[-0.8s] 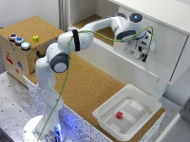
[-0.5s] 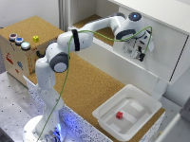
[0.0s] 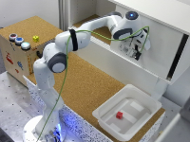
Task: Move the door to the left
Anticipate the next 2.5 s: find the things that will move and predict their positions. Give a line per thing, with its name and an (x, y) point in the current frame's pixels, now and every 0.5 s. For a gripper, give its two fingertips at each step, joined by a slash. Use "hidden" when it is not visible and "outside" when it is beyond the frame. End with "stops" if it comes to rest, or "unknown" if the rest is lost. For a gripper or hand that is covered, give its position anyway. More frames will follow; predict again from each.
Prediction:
white sliding cabinet door: (144, 41) (137, 38) (128, 33) (118, 29) (108, 23) (99, 19)
gripper: (139, 46)/(136, 45) (133, 43)/(130, 42) (125, 40)/(122, 38) (114, 34)/(111, 33) (103, 29)/(99, 28) (94, 25)/(91, 24)

